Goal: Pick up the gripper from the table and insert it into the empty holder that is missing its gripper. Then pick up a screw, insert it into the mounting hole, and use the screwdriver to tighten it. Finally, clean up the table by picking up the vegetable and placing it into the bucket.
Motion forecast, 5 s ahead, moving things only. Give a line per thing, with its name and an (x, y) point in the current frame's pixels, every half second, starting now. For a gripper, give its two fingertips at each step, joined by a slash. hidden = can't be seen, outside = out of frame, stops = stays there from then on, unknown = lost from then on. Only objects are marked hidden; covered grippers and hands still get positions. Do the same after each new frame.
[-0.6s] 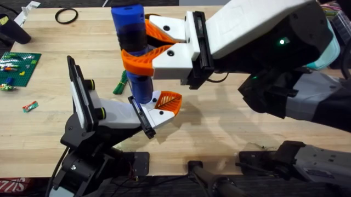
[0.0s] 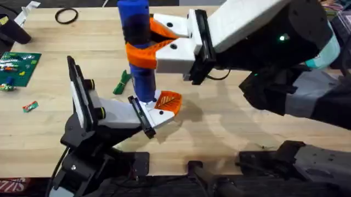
blue electric screwdriver: (139, 49) (143, 45) (147, 42) (147, 43) (142, 45) (142, 45) (144, 43) stops
right gripper: (128, 50)/(129, 30) (132, 48)/(134, 27) (136, 45)/(138, 24) (137, 46)/(138, 25) (132, 48)/(133, 26) (132, 48)/(133, 27) (133, 46)/(135, 24) stops

